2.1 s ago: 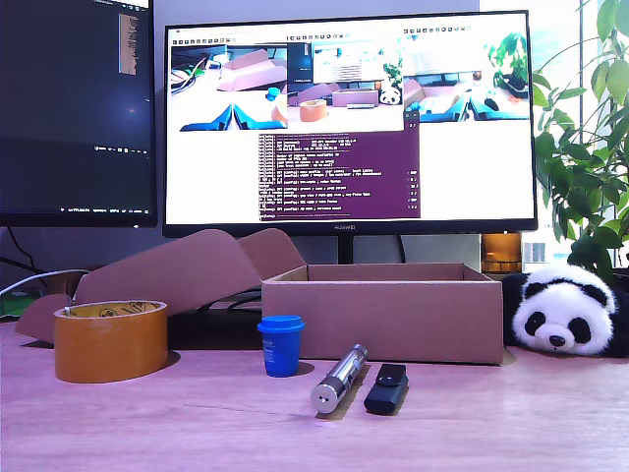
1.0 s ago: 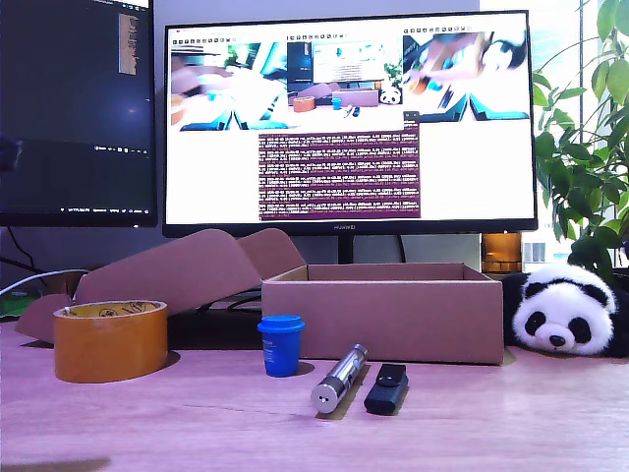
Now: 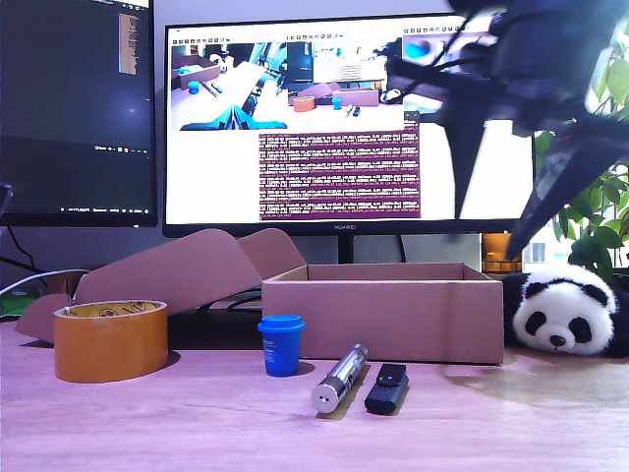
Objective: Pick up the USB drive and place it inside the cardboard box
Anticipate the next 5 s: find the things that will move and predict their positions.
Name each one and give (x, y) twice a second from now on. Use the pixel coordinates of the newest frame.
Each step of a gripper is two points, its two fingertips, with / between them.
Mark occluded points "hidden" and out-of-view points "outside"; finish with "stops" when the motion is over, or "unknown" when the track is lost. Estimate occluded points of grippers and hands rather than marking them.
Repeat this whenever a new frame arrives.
black USB drive: (387, 389) (387, 389) (387, 389) (387, 389) (387, 389) (387, 389) (395, 391) (421, 396) (436, 388) (417, 339) (382, 269)
black robot gripper: (457, 219)/(507, 260) (378, 314)/(441, 334) (362, 331)/(423, 348) (376, 364)/(437, 376) (374, 360)/(429, 371) (374, 367)/(429, 378) (383, 379)/(433, 388) (411, 386)/(449, 391) (412, 377)/(438, 379) (393, 332)/(417, 332) (361, 264)/(384, 265)

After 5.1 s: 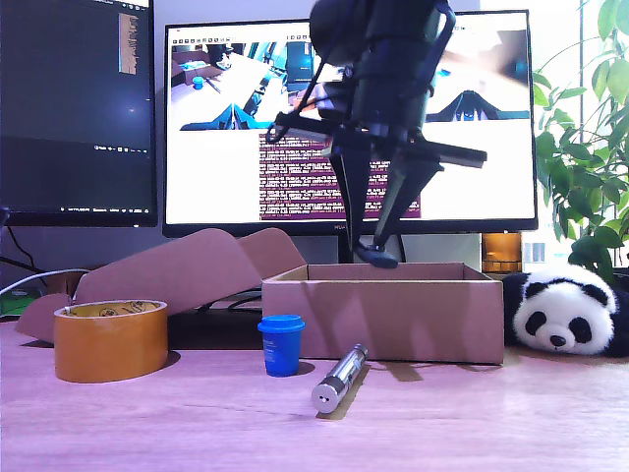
black USB drive: (374, 254) (397, 248) (406, 258) (407, 278) hidden hidden hidden hidden hidden hidden hidden
black robot gripper: (354, 250)/(377, 251) (380, 241)/(400, 242) (392, 250)/(409, 252) (396, 273)/(411, 274) (400, 298)/(415, 299) (401, 306)/(416, 307) (389, 237)/(401, 238) (378, 167)/(385, 168) (414, 95)/(419, 96) (519, 119)/(523, 120) outside

